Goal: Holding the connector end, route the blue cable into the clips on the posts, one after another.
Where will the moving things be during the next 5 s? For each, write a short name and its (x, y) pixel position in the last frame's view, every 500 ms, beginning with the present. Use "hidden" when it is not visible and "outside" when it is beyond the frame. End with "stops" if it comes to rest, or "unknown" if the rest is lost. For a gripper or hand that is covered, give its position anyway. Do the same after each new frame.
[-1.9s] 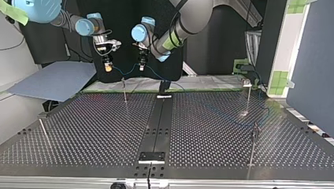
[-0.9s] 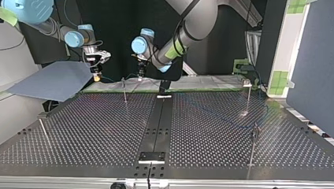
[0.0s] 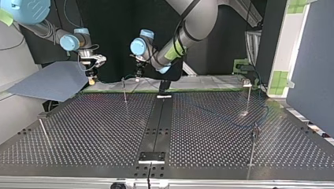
blue cable: (193, 104) (192, 104) (191, 105) (190, 104) (189, 103) (188, 105) stops
robot's left gripper: (137, 79) (136, 82) (135, 80) (131, 77) (132, 78) (136, 82) (139, 84) (139, 89) (138, 90) (141, 96) (137, 94)
robot's right gripper: (94, 81) (93, 83) (92, 82) (91, 78) (87, 80) (88, 83) (87, 85) (88, 86) (90, 88) (89, 90) (89, 91)

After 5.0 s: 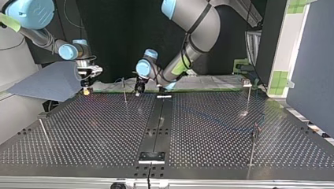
blue cable: (186, 105) (185, 105) (184, 105) (183, 104) (183, 103) (183, 103) (183, 103) (183, 99) stops
robot's left gripper: (137, 94) (144, 92) (145, 94) (150, 97) (149, 97) (147, 96) (141, 92) (139, 87) (138, 84) (136, 75) (131, 78)
robot's right gripper: (89, 91) (89, 92) (84, 93) (79, 94) (76, 96) (80, 94) (80, 95) stops

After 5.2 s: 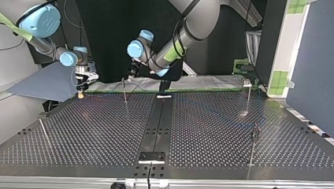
robot's left gripper: (130, 77) (129, 77) (131, 76) (131, 75) (132, 75) (136, 73) (137, 78) (141, 84) (143, 86) (148, 83) (152, 76)

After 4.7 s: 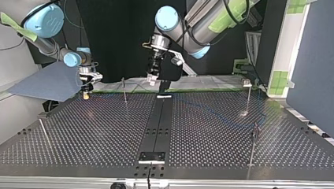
blue cable: (183, 101) (183, 101) (183, 101) (183, 101) (182, 101) (181, 100) (176, 98) stops
robot's left gripper: (150, 81) (154, 73) (162, 63) (172, 49) (184, 39) (190, 33) stops
robot's right gripper: (89, 95) (89, 95) (90, 95) (90, 95) (85, 96) (79, 98) (69, 108) stops

